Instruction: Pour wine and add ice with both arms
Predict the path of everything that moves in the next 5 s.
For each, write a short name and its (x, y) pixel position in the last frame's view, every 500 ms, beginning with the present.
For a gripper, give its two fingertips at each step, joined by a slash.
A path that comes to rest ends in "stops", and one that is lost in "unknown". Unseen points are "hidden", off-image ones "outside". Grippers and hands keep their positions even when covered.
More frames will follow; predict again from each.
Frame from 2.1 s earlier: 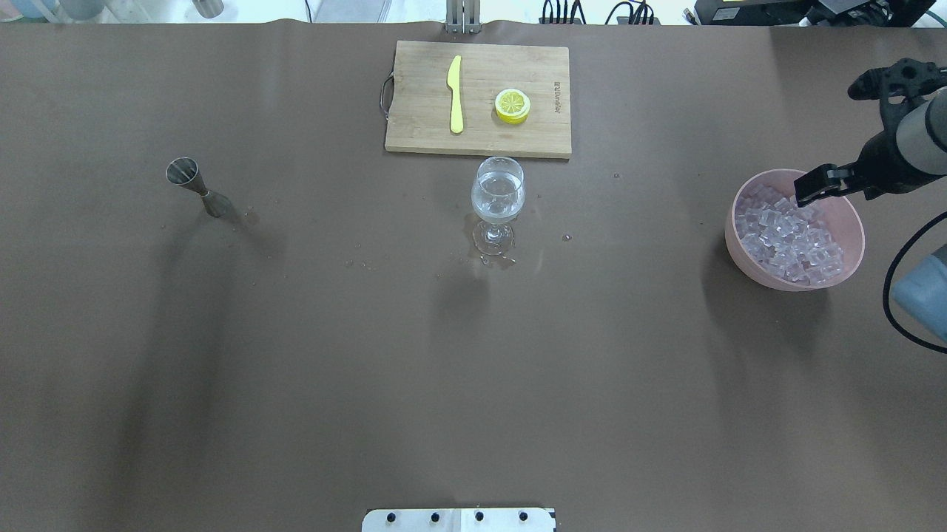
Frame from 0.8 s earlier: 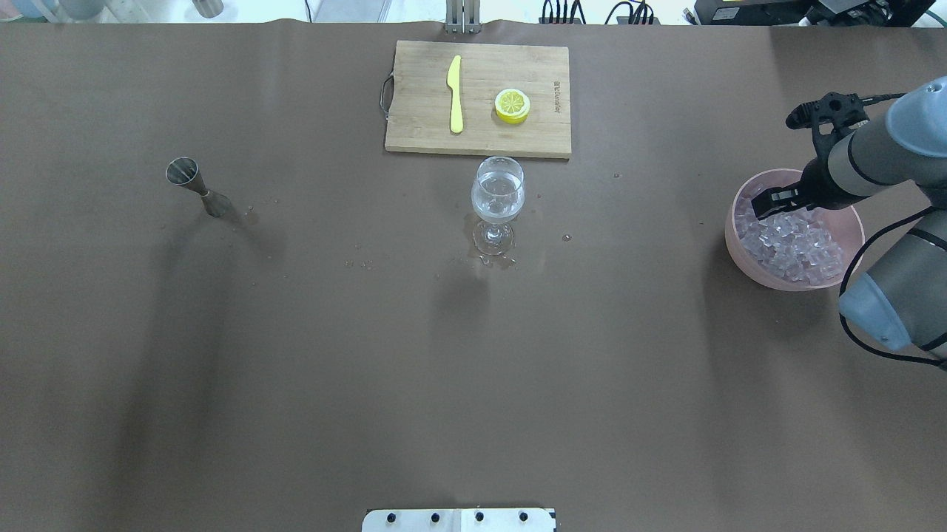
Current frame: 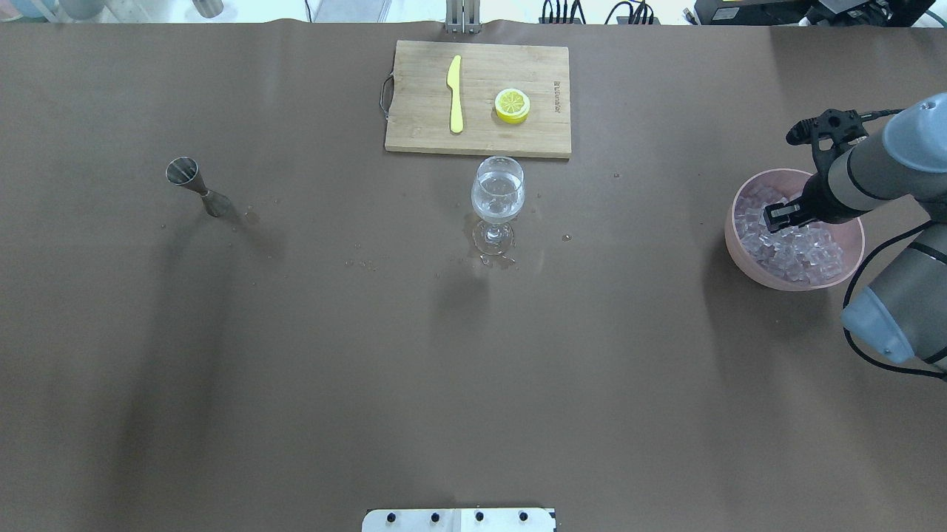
clear ice cube: (784, 233) (784, 233) (773, 219) (697, 186) (625, 170) (561, 164) (524, 160) (503, 158) (499, 170) (500, 175) (500, 179)
robot's right gripper: (777, 226)/(803, 221) (784, 229)/(804, 225) (775, 216)/(789, 213) (697, 171)/(711, 168) (596, 162)/(609, 162) (551, 155)/(566, 156) (513, 149)/(529, 151) (494, 147)/(510, 149) (493, 159)/(508, 161) stops

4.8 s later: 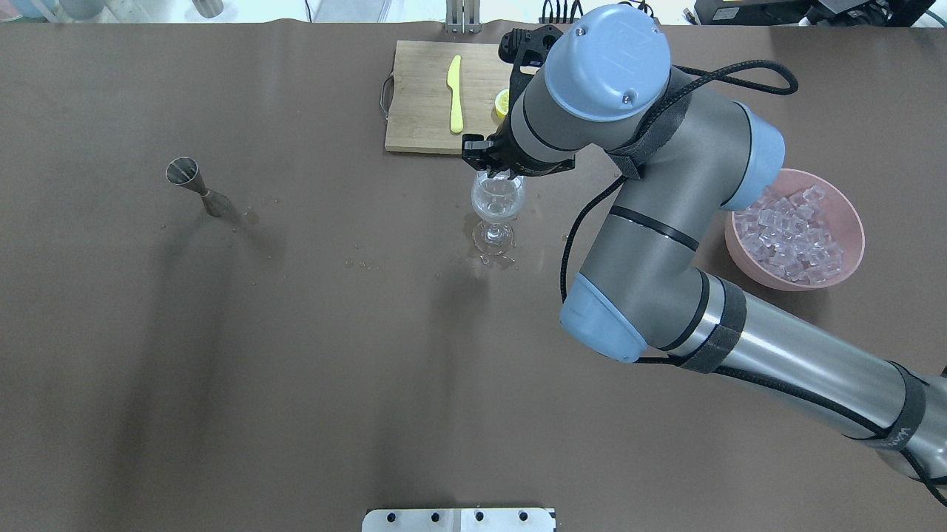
robot's right gripper: (494, 166)/(509, 167) (486, 163)/(514, 166) (475, 158)/(527, 162) (496, 126)/(561, 135) (639, 78)/(702, 82) (902, 100)/outside outside outside outside outside outside

